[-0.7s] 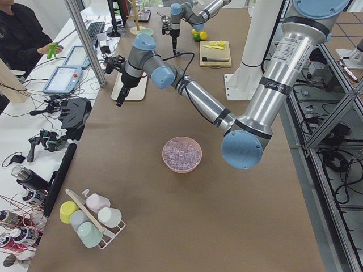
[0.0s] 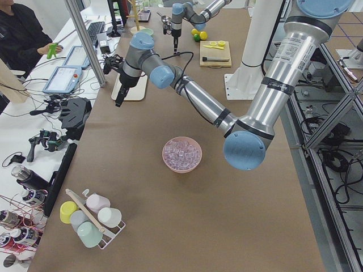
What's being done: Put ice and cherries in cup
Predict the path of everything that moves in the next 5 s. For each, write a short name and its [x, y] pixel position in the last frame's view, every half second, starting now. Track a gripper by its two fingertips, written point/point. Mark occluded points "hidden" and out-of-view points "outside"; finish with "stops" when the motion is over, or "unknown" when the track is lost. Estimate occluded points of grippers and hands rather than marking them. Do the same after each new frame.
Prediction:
dark cherries: [177, 54] [176, 55] [175, 57] [175, 58] [175, 65] [176, 71] [177, 75] [177, 77] stops
robot's left gripper: [118, 106]/[124, 94] [118, 107]/[125, 95] [118, 109]/[124, 97] [121, 128]/[127, 114] [136, 166]/[144, 149] [147, 186]/[155, 167] [147, 191]/[155, 172] [143, 190]/[151, 171] [143, 190]/[150, 172] [147, 196]/[154, 177] [148, 199]/[154, 180]
robot's right gripper: [175, 53]/[175, 51] [175, 51]/[175, 51] [170, 47]/[170, 47] [173, 55]/[173, 55] [178, 64]/[178, 63] [176, 69]/[175, 69] [173, 71]/[173, 71] [174, 72]/[174, 70] [177, 63]/[175, 56] [169, 34]/[168, 28] [169, 14]/[168, 9]

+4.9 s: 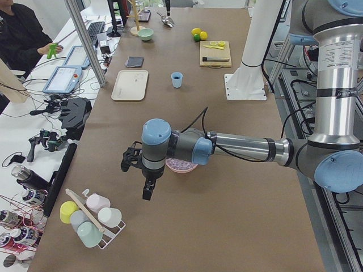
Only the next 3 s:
robot's right gripper: [168, 17]/[167, 12] [175, 8]/[175, 3] [180, 6]/[180, 2] [183, 6]/[183, 1] stops

